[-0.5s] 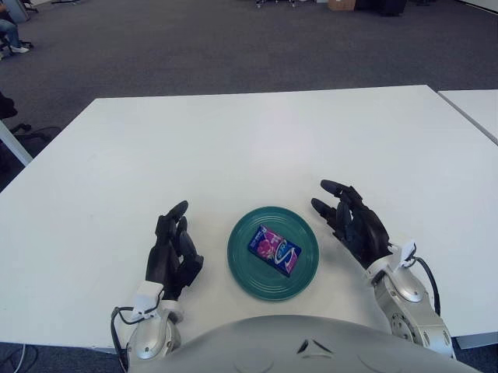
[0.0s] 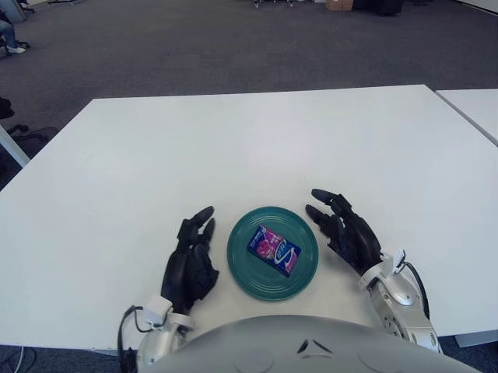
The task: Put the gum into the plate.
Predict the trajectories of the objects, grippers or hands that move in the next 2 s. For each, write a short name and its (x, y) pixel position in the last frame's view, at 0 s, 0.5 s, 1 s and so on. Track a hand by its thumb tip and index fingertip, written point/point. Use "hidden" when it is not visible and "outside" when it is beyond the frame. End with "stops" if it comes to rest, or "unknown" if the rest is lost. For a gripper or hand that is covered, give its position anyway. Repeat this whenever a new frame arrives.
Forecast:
left robot hand: (200, 244)/(212, 207) (202, 235)/(221, 200) (203, 234)/(214, 204) (204, 234)/(211, 206) (204, 234)/(209, 207)
right robot hand: (335, 216)/(313, 191) (321, 225)/(298, 193) (312, 227)/(297, 189) (310, 225)/(300, 187) (310, 223)/(302, 186)

